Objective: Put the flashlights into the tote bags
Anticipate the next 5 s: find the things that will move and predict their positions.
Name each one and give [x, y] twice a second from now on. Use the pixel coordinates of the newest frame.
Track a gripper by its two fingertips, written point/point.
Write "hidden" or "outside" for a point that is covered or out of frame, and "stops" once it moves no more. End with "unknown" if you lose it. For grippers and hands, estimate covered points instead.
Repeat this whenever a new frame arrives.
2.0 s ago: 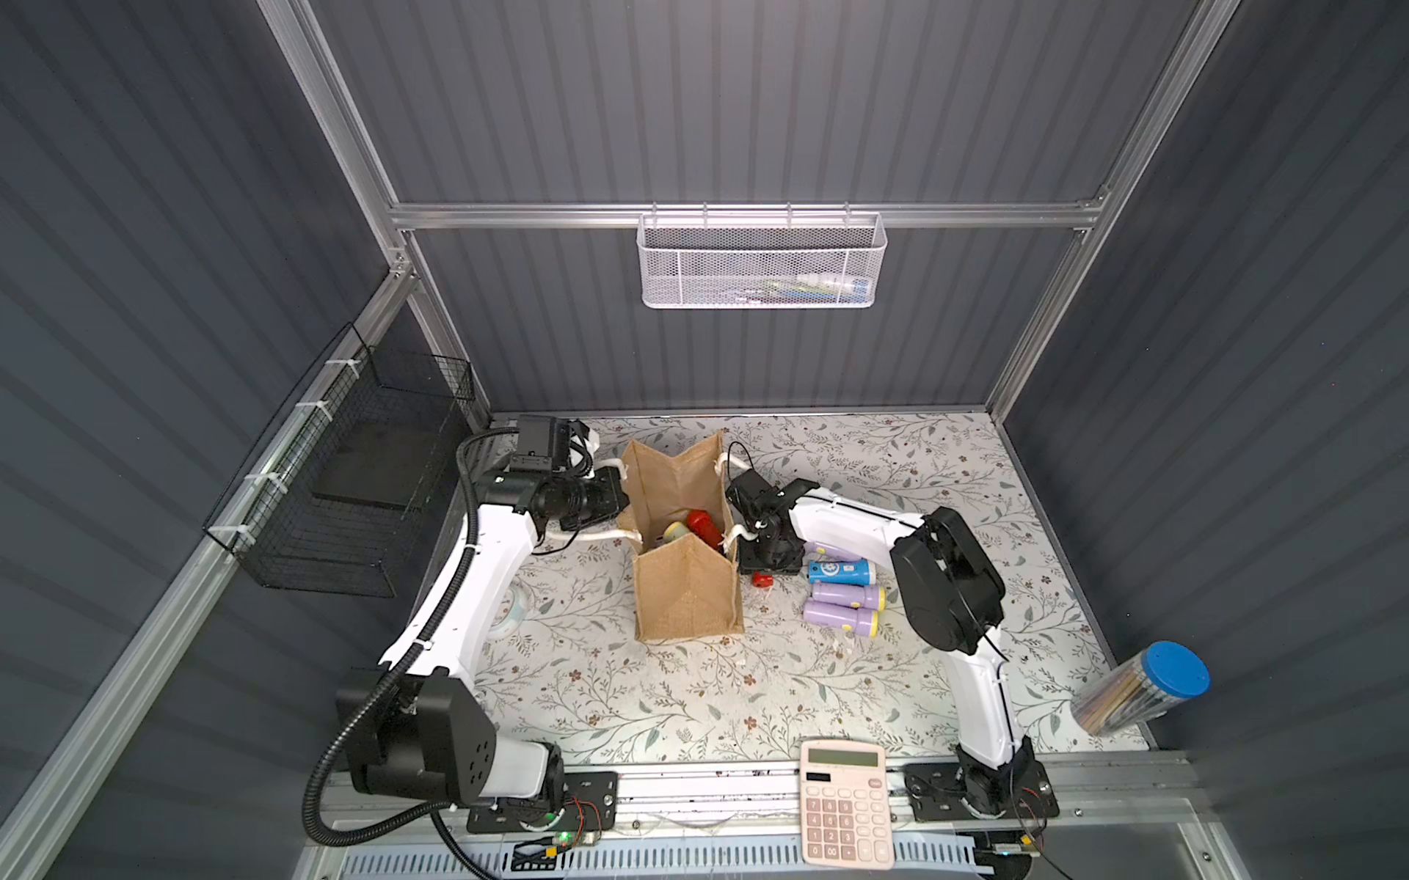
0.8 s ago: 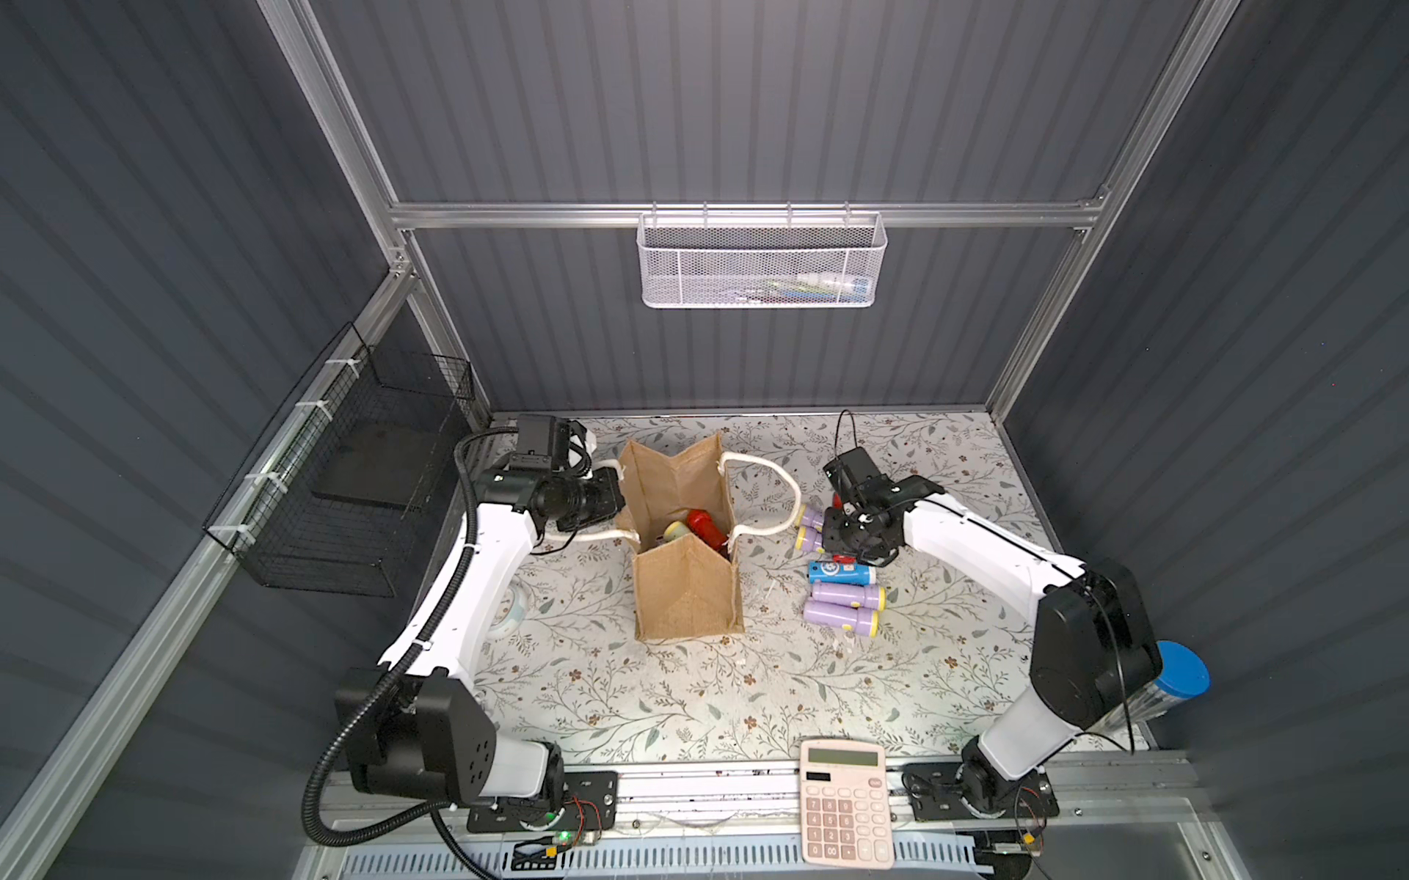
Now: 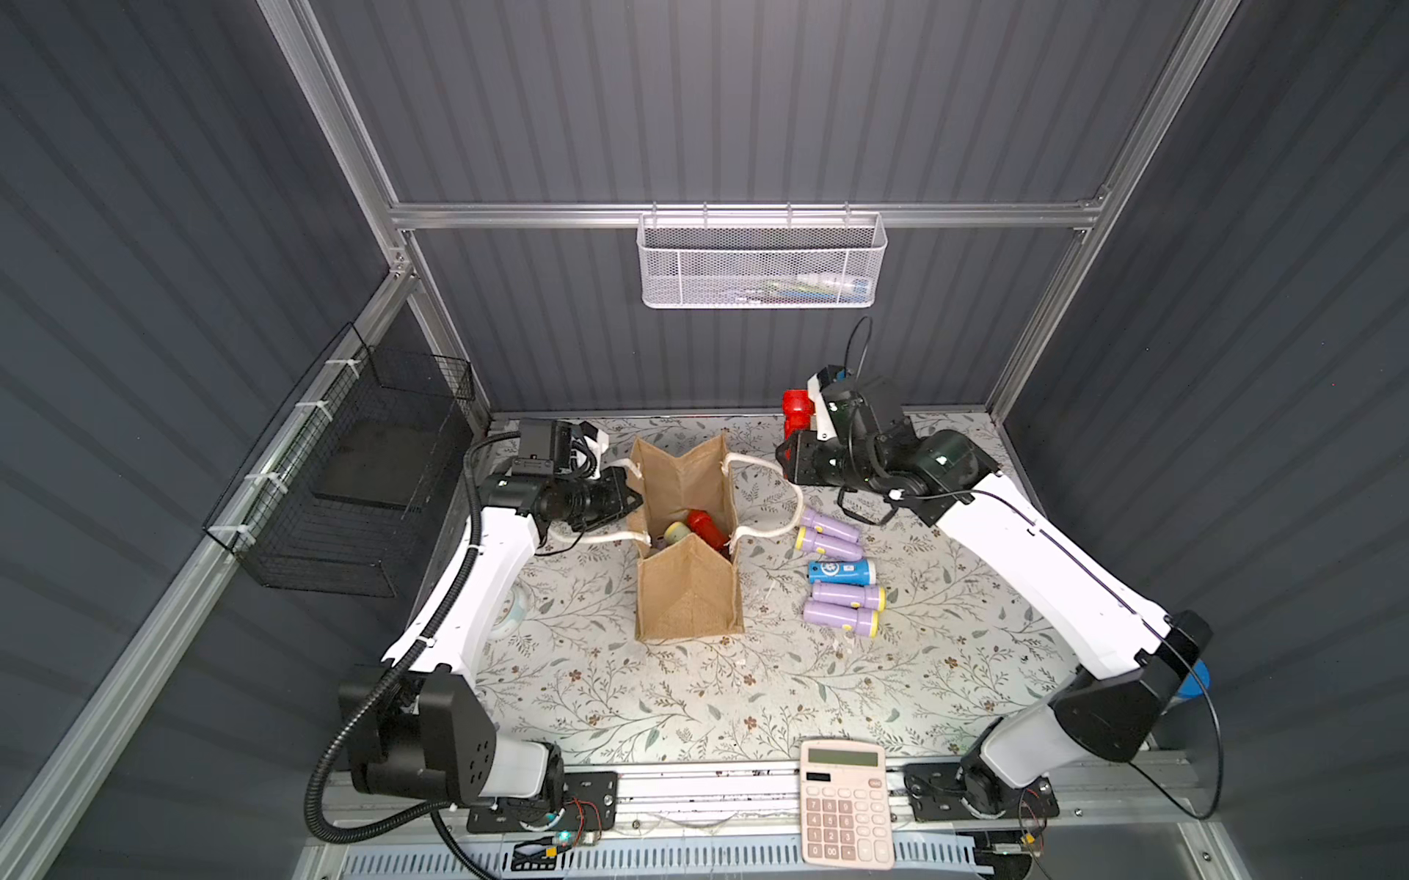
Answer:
red flashlight: [797, 431] [686, 444] [662, 498] [673, 528] [677, 535] [683, 534] hidden [718, 535] stops
right gripper: [777, 458]/[793, 449] [672, 468]/[685, 457] [655, 514]/[668, 503] [664, 544]/[679, 533] [668, 547]/[685, 538] [675, 549]/[695, 539] [676, 543]/[691, 521] [717, 508]/[726, 488] [784, 518]/[796, 499] [835, 585]/[824, 565] [841, 623]/[823, 590]

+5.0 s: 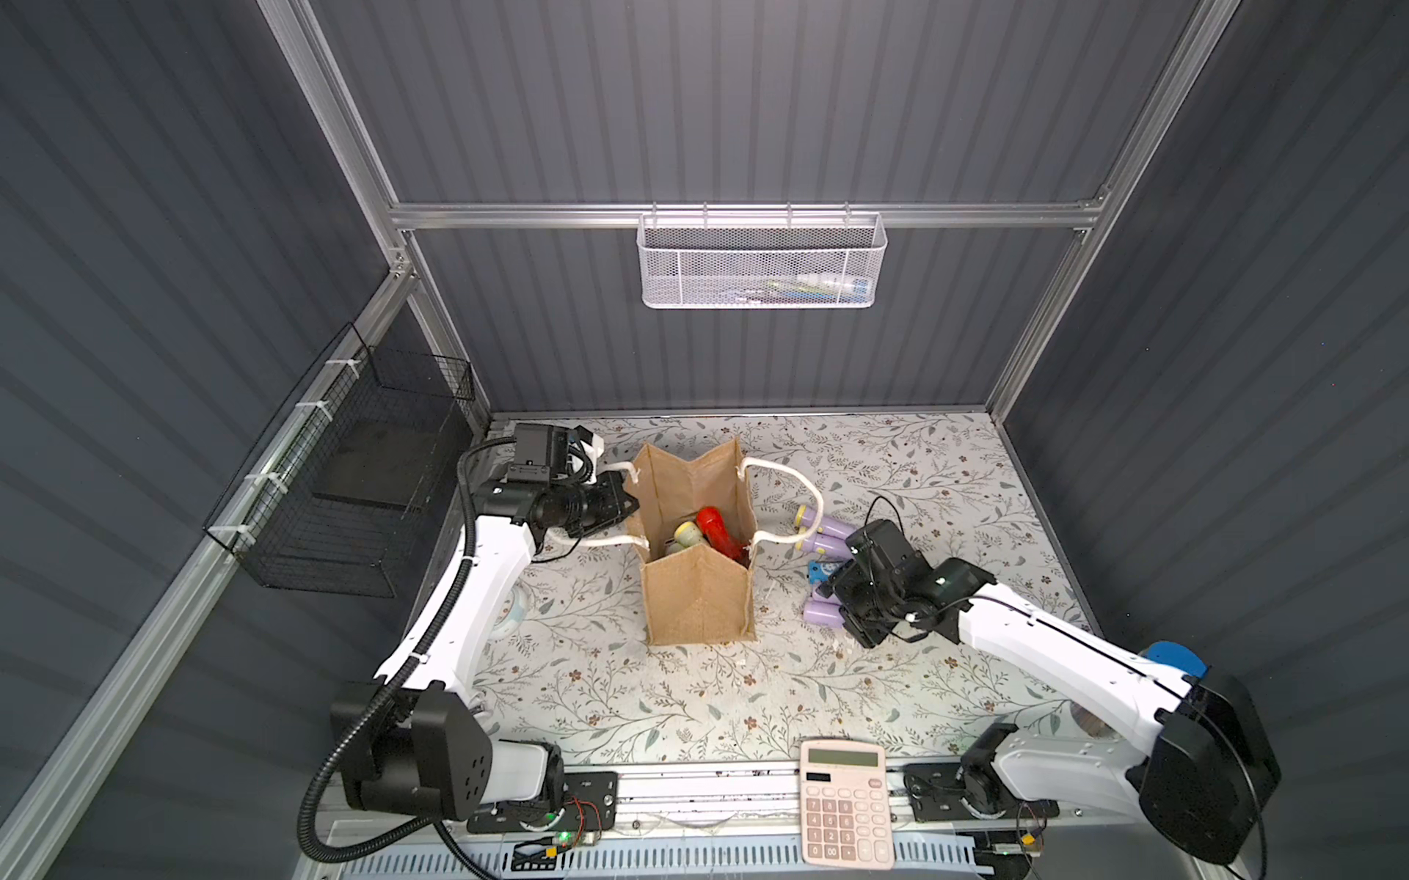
purple flashlight: [841, 618] [841, 618] [843, 620] [848, 624] [853, 628] [858, 634] [861, 640] [892, 607] [896, 458] [769, 452] [683, 482]
right gripper: [841, 623]/[823, 590] [839, 640]/[819, 601] [839, 640]/[819, 601] [842, 642]/[824, 606] [848, 646]/[831, 611] [850, 650]/[837, 620] [854, 656]/[841, 629] [878, 623]/[861, 596] [856, 493]/[848, 473] [741, 481]/[747, 466] [666, 507]/[680, 494]

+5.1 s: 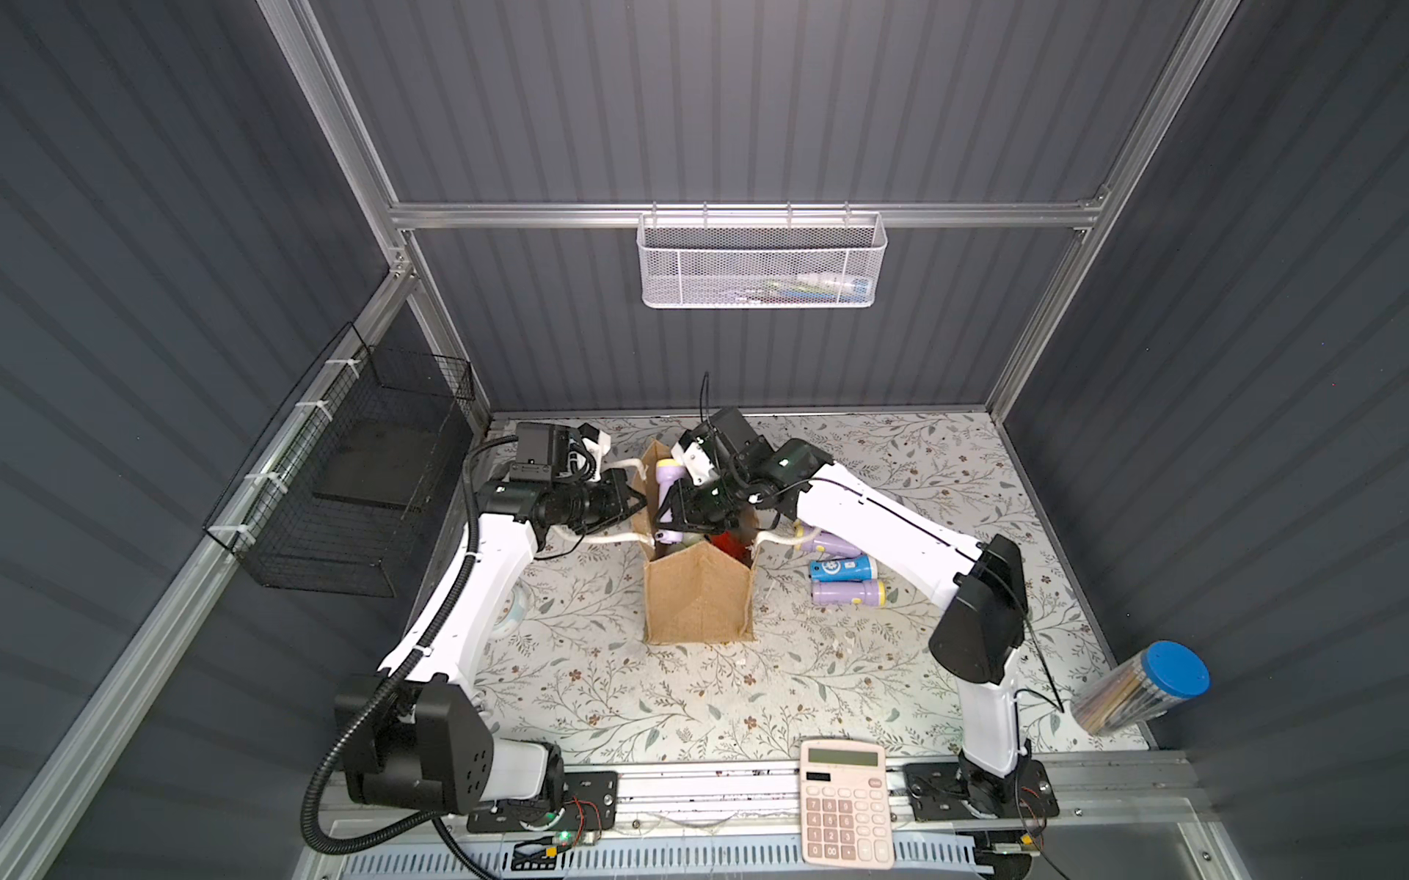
purple flashlight: [669, 499] [669, 519] [678, 546] [678, 548] hidden [678, 552] stops
right gripper: [656, 524]/[669, 510] [656, 548]/[669, 535] [669, 554]/[685, 541] [666, 549]/[687, 533] [673, 532]/[690, 511] [727, 489]/[738, 471] [828, 517]/[826, 499] [860, 579]/[847, 554] [853, 608]/[836, 572] [846, 612]/[829, 574] [842, 612]/[824, 574]

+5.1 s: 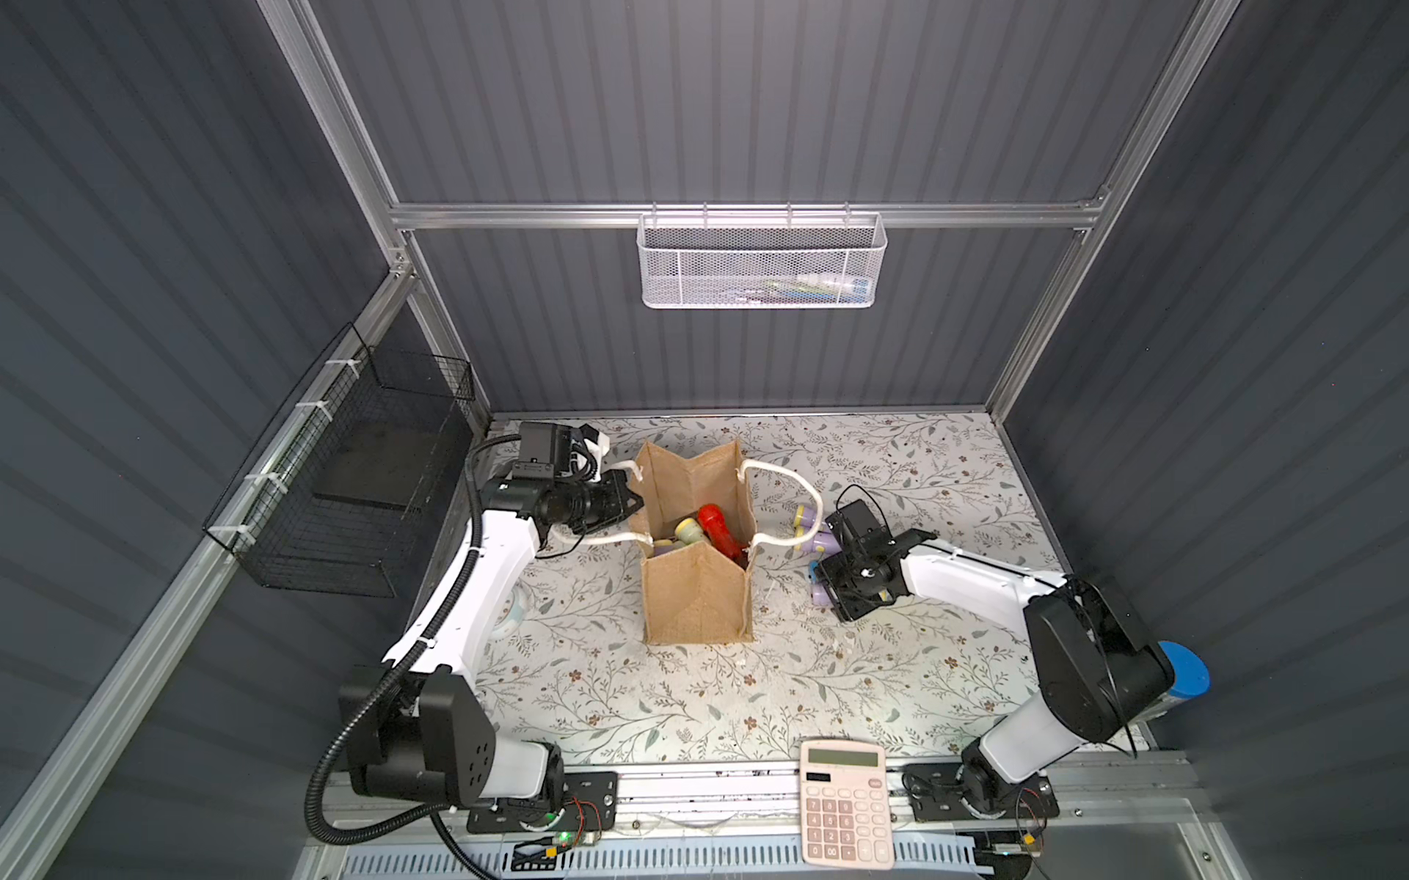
purple flashlight: [850, 594] [855, 607] [864, 617] [872, 620] hidden [900, 433] [762, 405] [725, 452] [689, 500] [669, 532] [675, 542]
right gripper: [841, 612]/[823, 574] [848, 621]/[834, 592] [857, 631]/[843, 604] [875, 612]/[861, 587] [905, 552]/[894, 532] [865, 471]/[861, 451] [737, 427]/[742, 409] [707, 473]/[716, 457] [677, 520]/[689, 506] [660, 549]/[677, 537] [665, 552]/[683, 541]

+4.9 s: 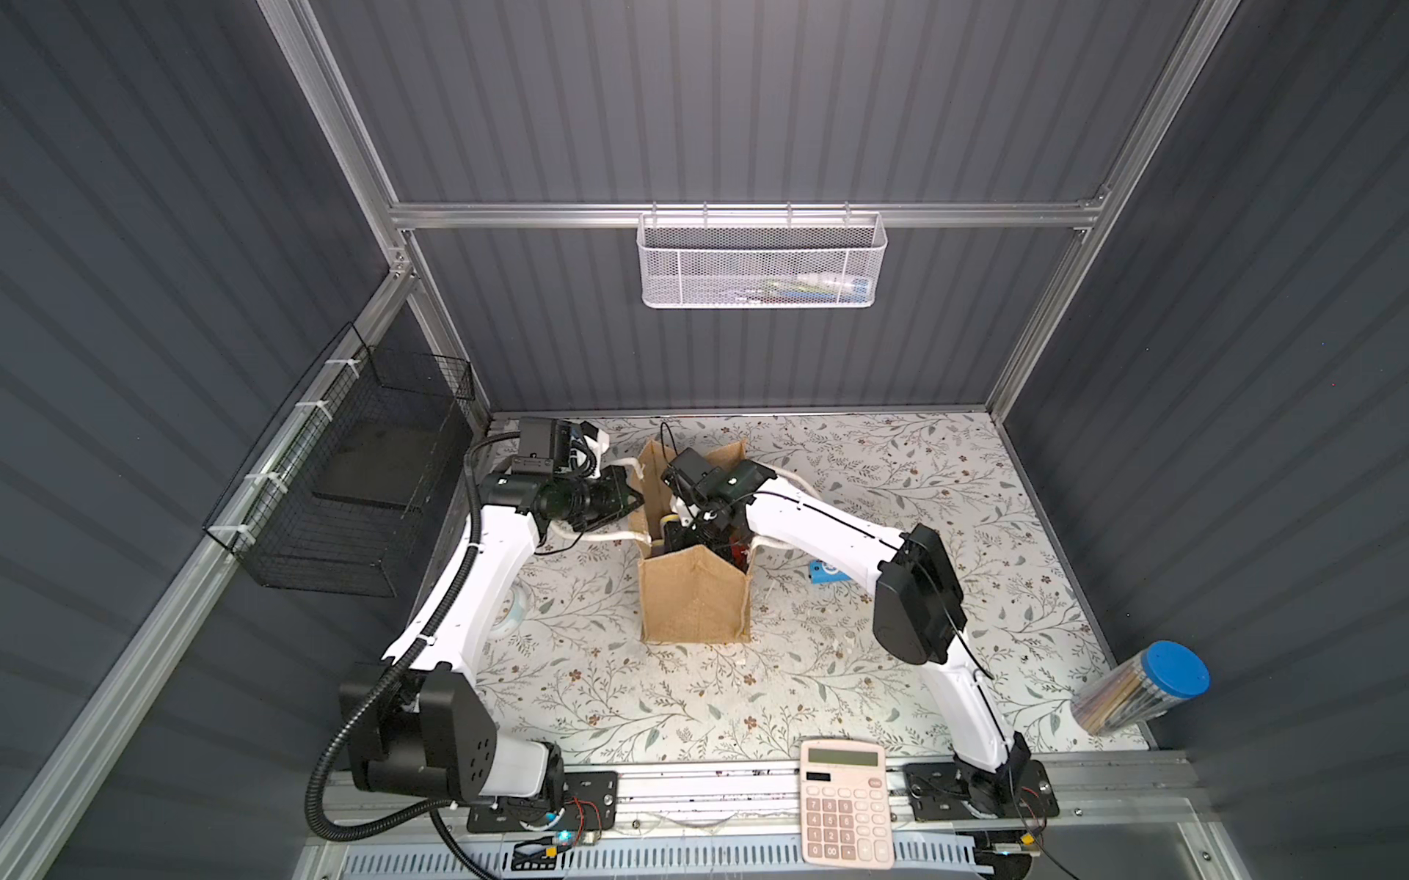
blue flashlight: [841, 570] [841, 570] [841, 570] [841, 570] [841, 570] [841, 570] [841, 570] [841, 570] [841, 570] [855, 571] [892, 563]
right gripper: [665, 552]/[683, 541] [666, 549]/[687, 538] [674, 534]/[694, 521] [687, 511]/[703, 494] [733, 480]/[749, 464] [815, 496]/[816, 479] [864, 554]/[851, 530] [856, 583]/[837, 552] [847, 586]/[829, 554] [856, 585]/[841, 562] [887, 579]/[870, 557]

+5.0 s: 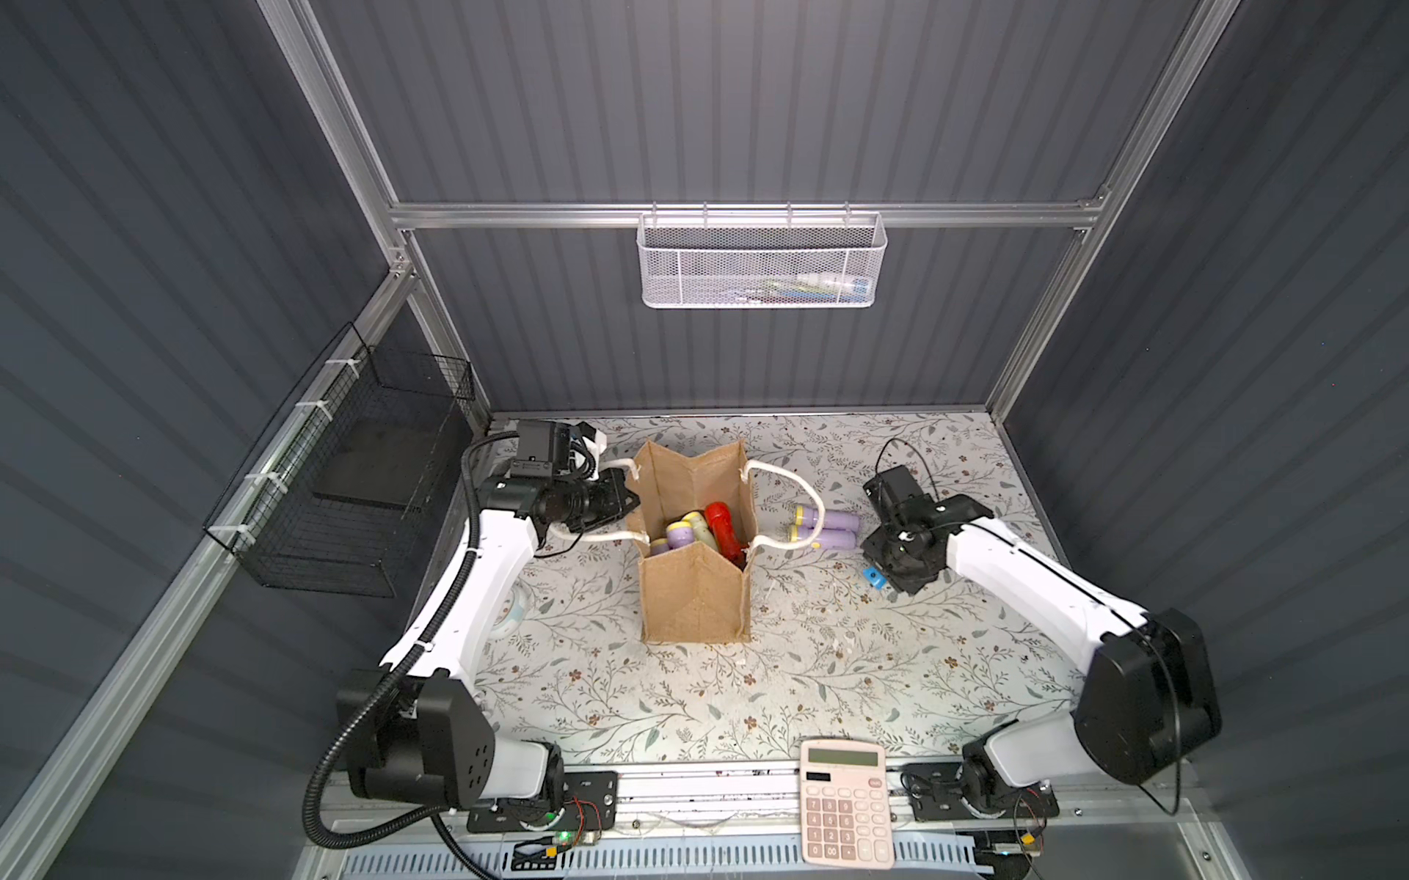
blue flashlight: [892, 563] [820, 455] [680, 509] [676, 542] [689, 544] [702, 547] stops
right gripper: [887, 579]/[870, 557] [808, 474]/[805, 458] [665, 524]/[680, 513] [664, 552]/[684, 540] [671, 548]/[689, 531] [678, 545]/[694, 523] [700, 502]/[713, 482] [834, 495]/[832, 475] [867, 546]/[850, 515] [856, 557]/[836, 519] [849, 557]/[831, 521]

